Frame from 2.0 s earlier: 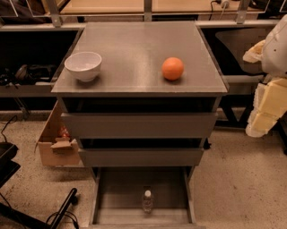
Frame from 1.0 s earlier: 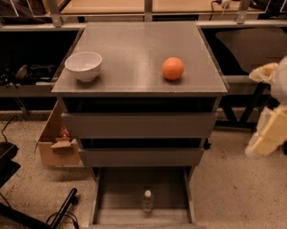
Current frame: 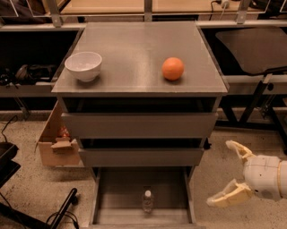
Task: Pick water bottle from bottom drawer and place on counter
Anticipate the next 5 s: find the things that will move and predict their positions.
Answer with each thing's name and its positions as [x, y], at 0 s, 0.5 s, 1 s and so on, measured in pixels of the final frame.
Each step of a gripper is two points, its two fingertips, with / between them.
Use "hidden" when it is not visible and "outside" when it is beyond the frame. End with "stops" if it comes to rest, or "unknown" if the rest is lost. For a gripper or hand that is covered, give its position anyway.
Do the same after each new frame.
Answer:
clear plastic water bottle: [148, 202] [148, 202] [148, 202] [148, 202] [148, 202] [148, 202] [148, 202] [148, 202] [148, 202] [147, 203] [144, 208]
robot gripper: [209, 203]/[227, 143] [209, 198]/[230, 143] [208, 202]/[227, 146] [186, 207]/[205, 157] [166, 207]/[188, 164] [154, 205]/[177, 168] [145, 206]/[168, 173] [140, 208]/[161, 175] [136, 209]/[155, 180] [134, 209]/[149, 187] [134, 208]/[143, 196]

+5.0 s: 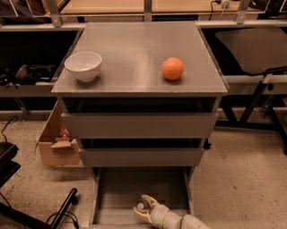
clear plastic water bottle: [144, 208] [144, 208] [144, 208] [145, 205] [151, 198] [150, 206] [156, 196] [167, 183] [168, 181] [177, 163] [197, 128]
robot gripper: [134, 208]/[143, 196] [135, 208]/[142, 198] [135, 208]/[142, 197] [135, 203]/[143, 193] [143, 192]/[153, 184] [141, 197]/[152, 188] [147, 185]/[159, 177] [156, 172]/[170, 163] [156, 170]/[170, 161] [166, 153]/[180, 142] [185, 119]/[199, 106]

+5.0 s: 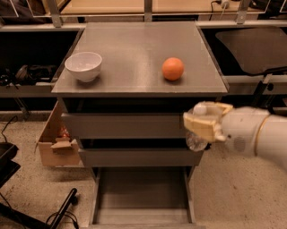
clear plastic water bottle: [197, 128] [220, 90] [239, 60] [246, 47] [247, 35] [237, 28] [214, 30] [202, 20] [190, 10] [181, 6] [178, 13]
robot gripper: [185, 119]/[199, 106] [206, 78]/[219, 65] [225, 45]/[236, 34] [233, 28]/[244, 19] [235, 14]/[245, 7] [226, 7]/[235, 1] [204, 11]/[212, 4] [194, 7]/[202, 2] [185, 3]/[191, 1] [177, 0]/[184, 0] [174, 0]/[181, 0]

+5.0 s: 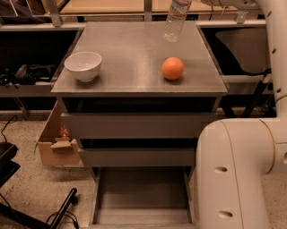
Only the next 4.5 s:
clear plastic water bottle: [178, 13] [178, 17] [176, 20] [174, 24] [171, 28] [169, 31] [168, 32] [165, 33] stops
robot gripper: [174, 0]/[181, 0] [173, 0]/[179, 0] [170, 1]/[176, 0] [165, 4]/[172, 1] [163, 8]/[169, 4] [160, 12]/[166, 7] [159, 13]/[165, 8] [156, 14]/[164, 8] [150, 13]/[165, 7] outside

